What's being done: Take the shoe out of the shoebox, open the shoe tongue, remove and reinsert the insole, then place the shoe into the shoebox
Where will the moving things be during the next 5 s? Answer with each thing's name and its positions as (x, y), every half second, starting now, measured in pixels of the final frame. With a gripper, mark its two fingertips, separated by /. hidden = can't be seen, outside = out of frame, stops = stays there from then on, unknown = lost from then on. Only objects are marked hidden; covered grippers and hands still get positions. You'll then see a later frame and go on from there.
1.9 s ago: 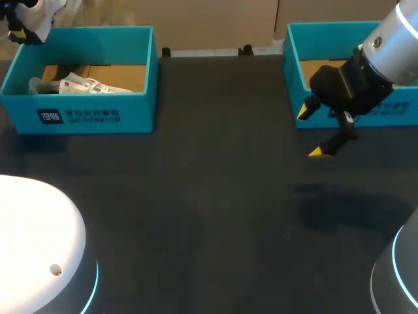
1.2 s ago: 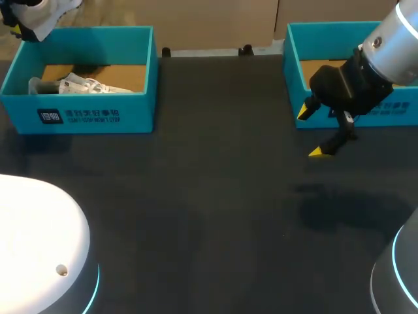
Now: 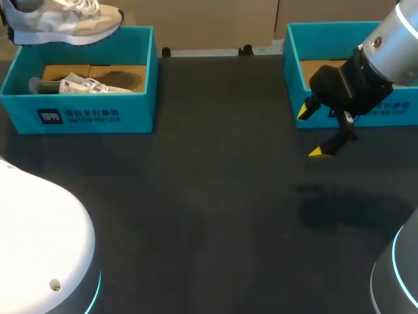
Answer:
beige and white sneaker: (63, 18) (65, 18) (69, 21) (74, 38) (80, 49) (86, 50) (89, 54) (92, 58) (93, 63) (93, 66) (93, 67)
robot's left gripper: (10, 23)/(3, 23) (10, 22)/(3, 21) (18, 26)/(11, 26) (25, 41)/(18, 40) (32, 52)/(26, 52) (40, 54)/(33, 54) (42, 58)/(36, 57) (47, 60)/(40, 60) (50, 65)/(44, 65) (50, 71)/(44, 70) (51, 74)/(43, 73)

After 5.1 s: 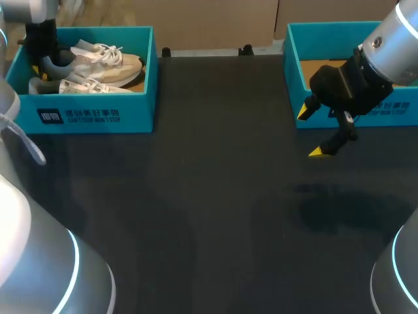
robot's left gripper: (53, 74)/(41, 73) (57, 69)/(40, 67) (54, 65)/(36, 63) (56, 52)/(32, 51) (48, 38)/(18, 39) (47, 40)/(17, 40) (42, 49)/(11, 49) (42, 71)/(10, 69) (40, 82)/(20, 81) (41, 86)/(21, 84) (43, 94)/(23, 93)

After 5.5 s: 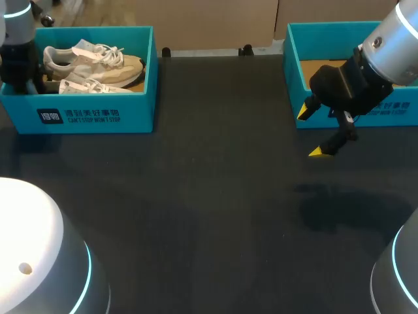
white sneaker with black logo: (82, 97) (82, 95) (73, 79) (62, 52) (60, 44) (60, 41) (68, 42) (84, 49) (97, 57) (101, 63) (105, 66)
robot's left gripper: (40, 100)/(28, 99) (35, 99)/(30, 99) (25, 82)/(20, 81) (9, 54)/(4, 53) (5, 43)/outside (5, 43)/outside (16, 42)/(11, 42) (26, 48)/(20, 48) (34, 56)/(28, 56) (39, 66)/(32, 65) (37, 67)/(30, 66)

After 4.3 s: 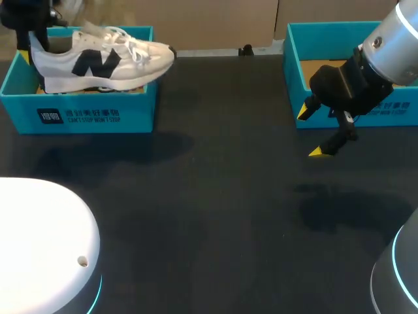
white sneaker with black logo: (101, 62) (101, 64) (110, 68) (119, 71) (140, 98) (170, 122) (192, 142) (203, 149) (203, 167) (200, 187) (198, 195)
robot's left gripper: (37, 63)/(30, 62) (37, 66)/(30, 66) (37, 67)/(30, 66) (54, 77)/(47, 76) (73, 104)/(66, 104) (99, 127)/(92, 126) (120, 145)/(113, 144) (132, 149)/(125, 148) (135, 166)/(128, 166) (134, 183)/(128, 182) (135, 190)/(129, 189)

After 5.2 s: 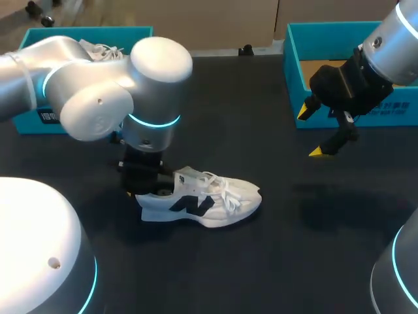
robot's left gripper: (137, 193)/(131, 192) (144, 198)/(129, 195) (160, 197)/(125, 191) (154, 178)/(116, 179) (139, 168)/(99, 175) (138, 169)/(98, 176) (129, 173)/(89, 184) (113, 173)/(74, 185) (113, 173)/(74, 185) (114, 173)/(77, 186) (113, 164)/(84, 184)

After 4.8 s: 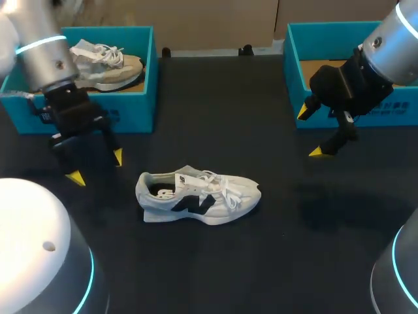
robot's left gripper: (116, 167)/(85, 185) (104, 163)/(79, 186) (92, 167)/(72, 195) (89, 169)/(71, 198) (87, 157)/(75, 186) (90, 169)/(82, 198) (93, 170)/(87, 200) (93, 171)/(87, 201) (93, 171)/(87, 201) (104, 175)/(99, 205) (121, 178)/(118, 207)

